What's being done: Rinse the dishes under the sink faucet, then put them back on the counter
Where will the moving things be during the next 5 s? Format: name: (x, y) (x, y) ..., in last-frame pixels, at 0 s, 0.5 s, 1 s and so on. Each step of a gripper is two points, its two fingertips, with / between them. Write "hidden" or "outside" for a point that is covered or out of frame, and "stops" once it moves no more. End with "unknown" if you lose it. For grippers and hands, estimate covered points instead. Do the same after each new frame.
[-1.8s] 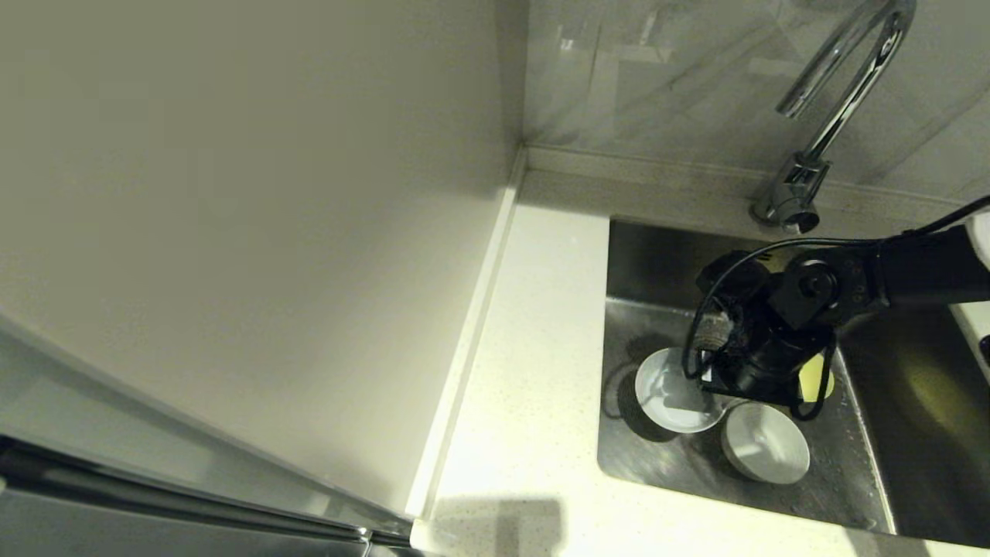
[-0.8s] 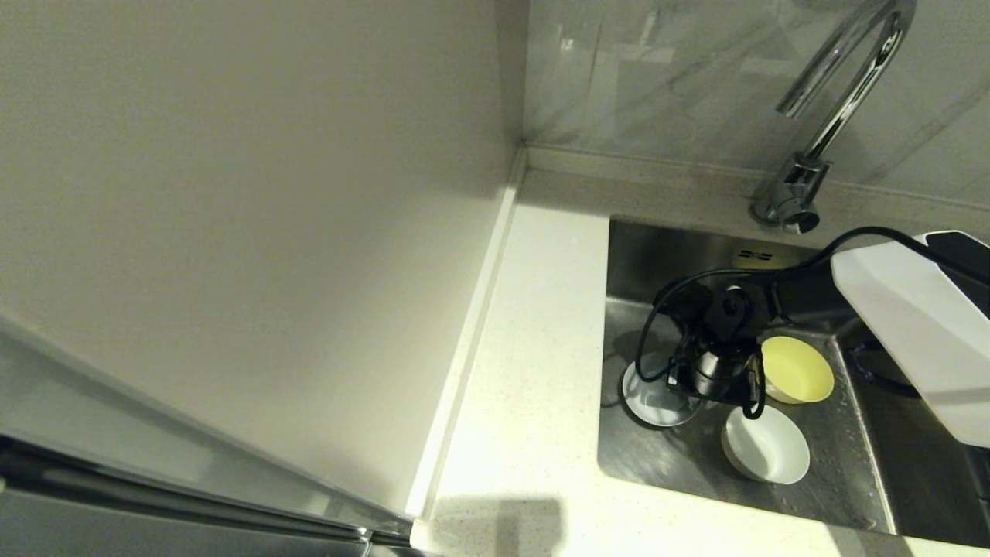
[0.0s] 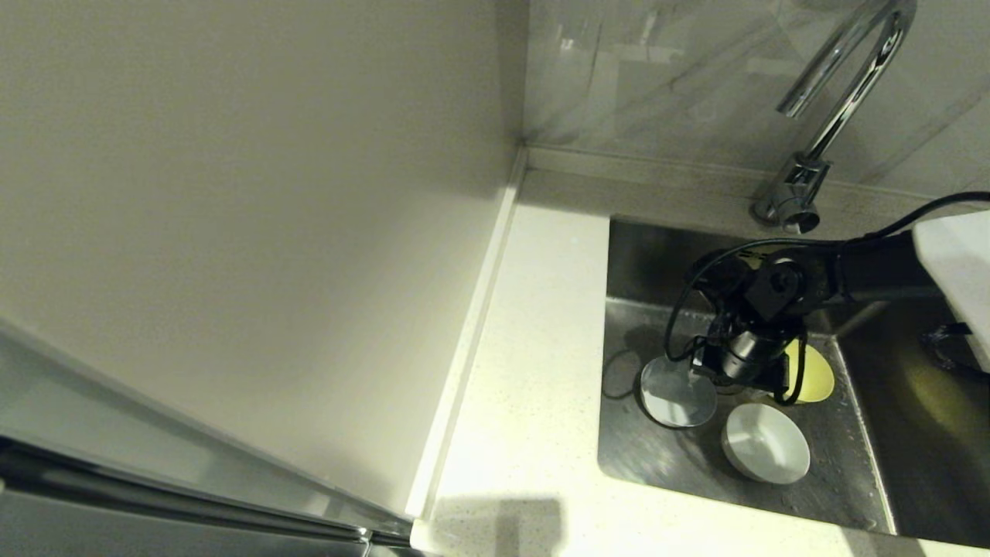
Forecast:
robot's right gripper: (698, 380)/(754, 392) (809, 367)/(897, 392) (909, 353)/(965, 376) (940, 356)/(943, 358) outside (973, 357)/(975, 358) (901, 246)/(901, 247) (905, 195)/(905, 197) (881, 158)/(880, 160) (838, 177)/(838, 179) (809, 177)/(808, 179)

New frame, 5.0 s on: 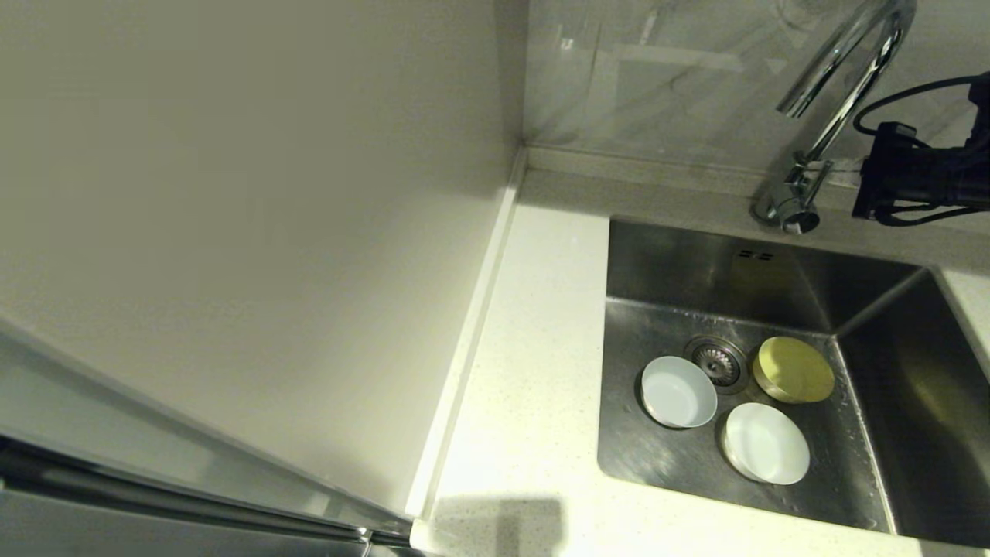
robot's right gripper: (809, 177)/(808, 179) (807, 184)/(806, 186) (807, 190)/(807, 192) (857, 149)/(857, 151) (906, 202)/(907, 204) outside outside outside outside outside outside

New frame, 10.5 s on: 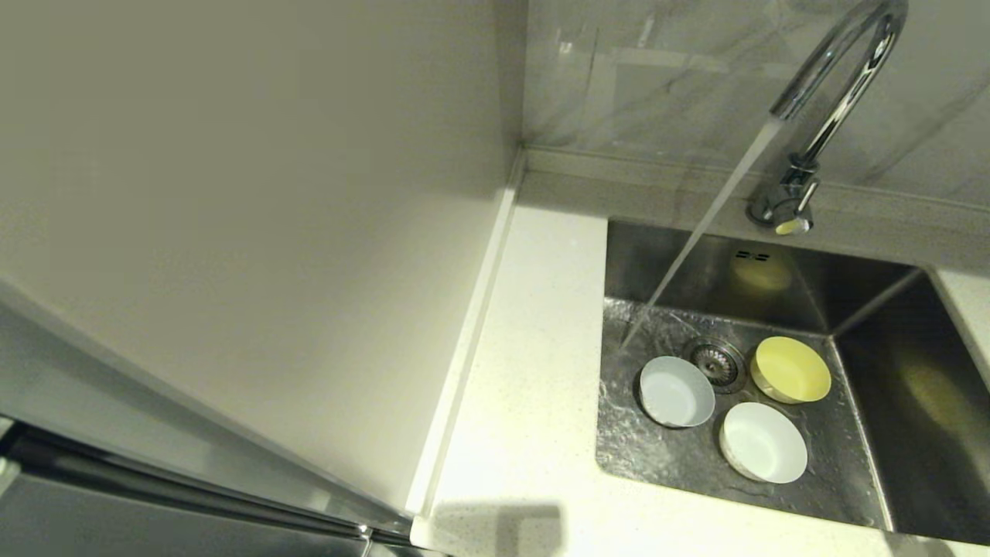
robot's right gripper: outside outside (892, 261)/(893, 262) (867, 226)/(867, 228) (830, 228)/(830, 230) (814, 194)/(814, 196) (802, 188)/(802, 190) (802, 172)/(801, 173) (822, 157)/(822, 159) (890, 156)/(889, 158) (950, 353)/(952, 355)

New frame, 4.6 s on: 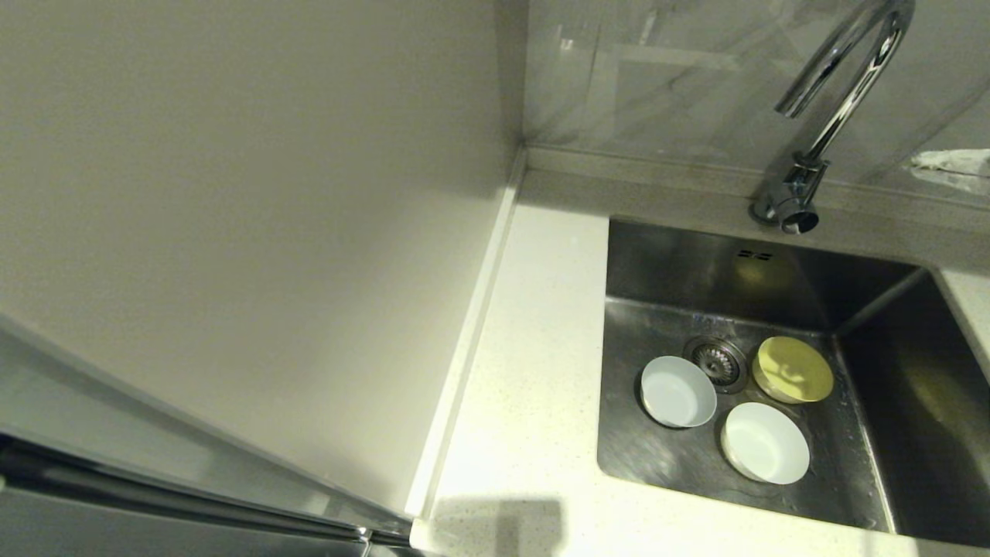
robot's right gripper: (910, 169)/(909, 171) (962, 391)/(964, 392) (962, 410)/(964, 410) (901, 424)/(919, 420) (781, 381)/(829, 361) (769, 378)/(833, 357) (766, 395)/(830, 372) (741, 377)/(801, 356) (737, 379)/(798, 364) (742, 379)/(803, 367) (736, 375)/(795, 364)

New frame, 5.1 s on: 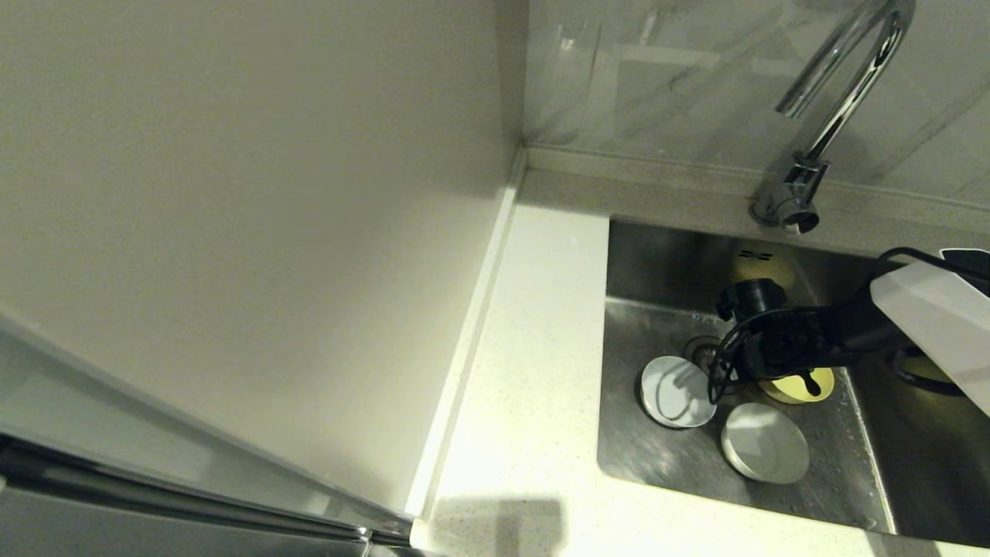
yellow bowl: (794, 370) (794, 370) (803, 368) (814, 365) (826, 362) (793, 319) (760, 275) (730, 234) (752, 212) (786, 197) (865, 209)
robot's right gripper: (735, 375)/(793, 364) (738, 377)/(796, 367) (752, 377)/(784, 371) (768, 370)/(769, 370) (780, 362)/(782, 362) (803, 374)/(805, 374) (748, 304)/(749, 306) (756, 181)/(755, 184) (750, 212)/(750, 214) (801, 139)/(800, 142) (862, 127)/(860, 130)

